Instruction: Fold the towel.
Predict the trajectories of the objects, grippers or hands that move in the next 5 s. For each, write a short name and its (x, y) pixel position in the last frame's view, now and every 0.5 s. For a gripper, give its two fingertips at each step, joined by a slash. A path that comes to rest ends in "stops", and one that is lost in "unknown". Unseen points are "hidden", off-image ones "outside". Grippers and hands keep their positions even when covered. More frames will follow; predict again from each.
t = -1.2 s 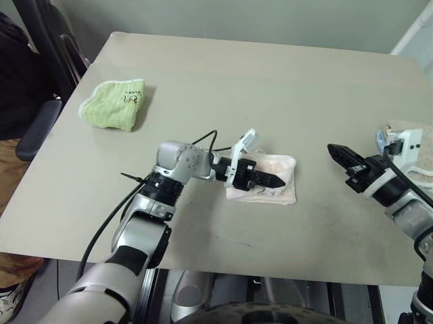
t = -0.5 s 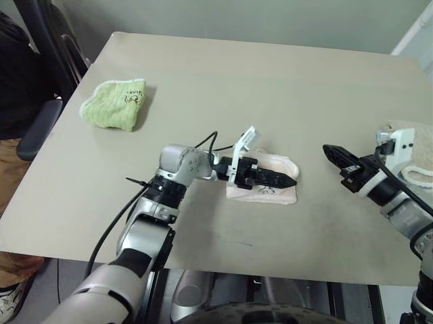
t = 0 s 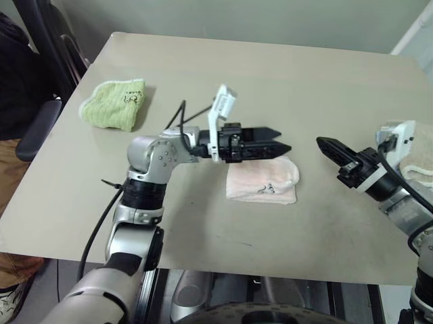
pale pink towel: (262, 178) (263, 178) (263, 178) (263, 178) (263, 177) (262, 177) (263, 177) (264, 177) (267, 178) (276, 178) (277, 178)
left gripper: (292, 148)/(281, 134) (264, 155)/(260, 150) (256, 170)/(254, 169) (259, 182)/(257, 182) (258, 171)/(256, 169) (254, 144)/(251, 138) (238, 158)/(231, 155) (229, 173)/(220, 179) (244, 172)/(231, 185) (272, 172)/(258, 185) (269, 181)/(264, 184)
right gripper: (316, 139)/(318, 138) (286, 142)/(288, 140) (267, 159)/(269, 157) (265, 176)/(268, 175) (269, 166)/(271, 164) (275, 158)/(279, 154) (282, 156)/(295, 146) (291, 153)/(313, 139) (299, 167)/(320, 147) (300, 182)/(318, 157) (300, 182)/(319, 157)

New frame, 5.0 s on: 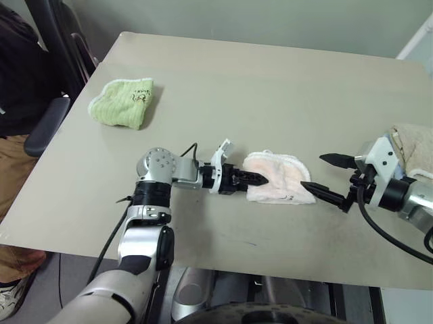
pale pink towel: (277, 178) (276, 178) (258, 148) (227, 101) (164, 67) (100, 47) (97, 60) (102, 75) (103, 85) (103, 93) (104, 92)
left gripper: (269, 181)/(264, 184) (264, 179)/(261, 181) (248, 144)/(244, 146) (223, 93)/(220, 95) (163, 61)/(162, 65) (101, 42)/(103, 47) (98, 57)/(99, 62) (101, 75)/(102, 80) (106, 88)/(107, 94) (112, 105)/(113, 111) (177, 133)/(170, 119)
right gripper: (300, 182)/(319, 157) (300, 182)/(319, 158) (292, 180)/(310, 155) (288, 175)/(306, 151) (284, 175)/(301, 151) (282, 176)/(298, 151) (284, 178)/(300, 153) (286, 180)/(302, 155) (288, 179)/(304, 155) (288, 178)/(304, 154) (293, 172)/(311, 148)

